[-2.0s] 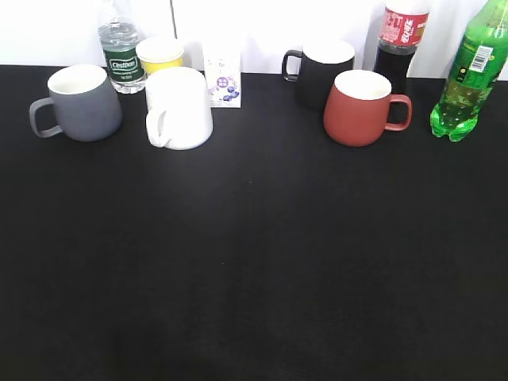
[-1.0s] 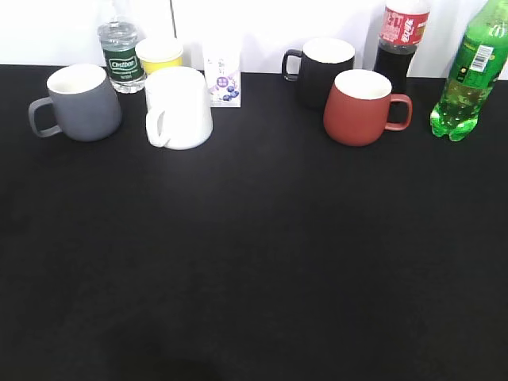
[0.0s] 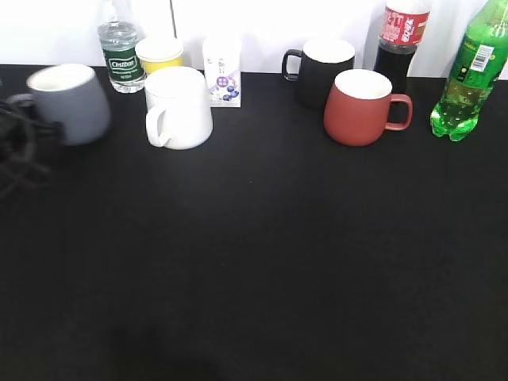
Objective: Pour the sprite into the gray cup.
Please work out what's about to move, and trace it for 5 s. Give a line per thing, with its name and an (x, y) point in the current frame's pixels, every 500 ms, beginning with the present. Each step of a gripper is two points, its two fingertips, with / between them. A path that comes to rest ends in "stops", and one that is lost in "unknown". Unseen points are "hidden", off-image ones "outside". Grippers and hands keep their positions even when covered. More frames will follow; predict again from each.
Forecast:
gray mug: (67, 104) (104, 121) (110, 126) (111, 127) (134, 145) (162, 167) (175, 178) (175, 180) (175, 182) (175, 184) (161, 169)
green Sprite bottle: (474, 68) (474, 68) (474, 68) (474, 68) (409, 73) (328, 78) (290, 80) (287, 79) (283, 78) (283, 74) (290, 68)
robot's left gripper: (24, 109)/(31, 109) (55, 111)/(62, 112) (64, 111)/(71, 113) (64, 111)/(71, 112) (72, 113)/(78, 114) (138, 141)/(143, 144) (141, 144)/(146, 148) stops
robot's right gripper: outside outside outside (446, 91)/(493, 91) (441, 90)/(469, 88) (322, 86)/(349, 64) (292, 104)/(302, 71) (306, 80)/(312, 46) (308, 64)/(312, 30) (309, 58)/(313, 25) (309, 58)/(315, 24)

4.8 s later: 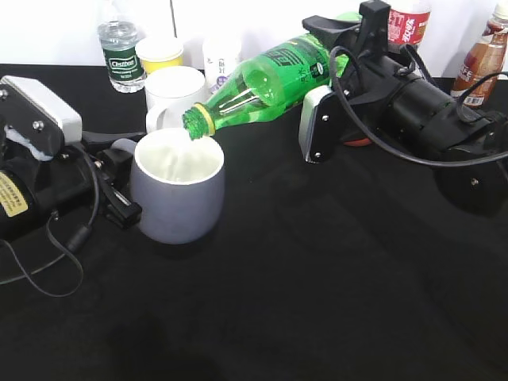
gray mug: (175, 184) (130, 136) (93, 107) (79, 101) stops
green Sprite bottle: (283, 73) (307, 56) (315, 51) (310, 56) (337, 57) (393, 60) (449, 63) (468, 64) stops
robot's left gripper: (141, 143)/(146, 147) (138, 136)/(144, 140) outside/(4, 75) (42, 91)/(47, 92) (6, 124)/(25, 123) (90, 103)/(110, 109) (92, 105)/(112, 111) (92, 105)/(112, 111) (55, 135)/(81, 144) outside outside
robot's right gripper: (309, 58)/(314, 24) (300, 65)/(324, 36) (276, 81)/(301, 70) (268, 89)/(293, 79) (300, 95)/(327, 87) (502, 83)/outside (438, 87)/(462, 83) (442, 98)/(480, 94) (500, 133)/outside outside outside

